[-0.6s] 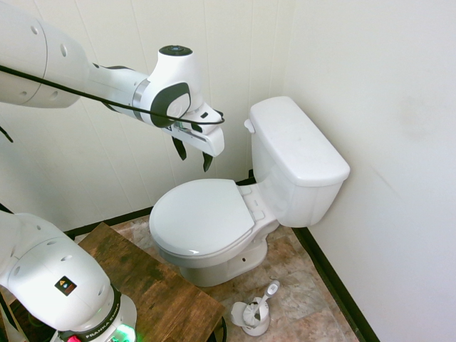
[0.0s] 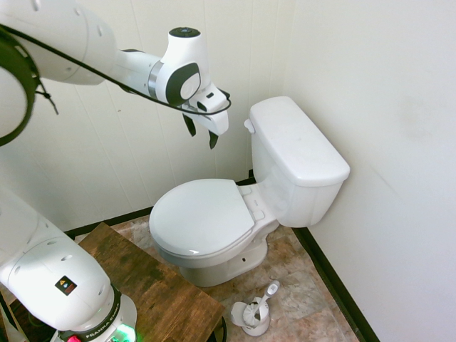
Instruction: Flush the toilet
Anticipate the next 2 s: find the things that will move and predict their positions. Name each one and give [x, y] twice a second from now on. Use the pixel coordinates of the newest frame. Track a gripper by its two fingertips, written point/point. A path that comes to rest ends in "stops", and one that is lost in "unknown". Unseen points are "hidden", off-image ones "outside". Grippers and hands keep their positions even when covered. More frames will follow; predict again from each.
white robot gripper with black fingers: [193, 136]/[212, 149] [214, 115]/[227, 129] [228, 111]/[237, 121] [238, 114]/[243, 120] [245, 117]/[248, 120]

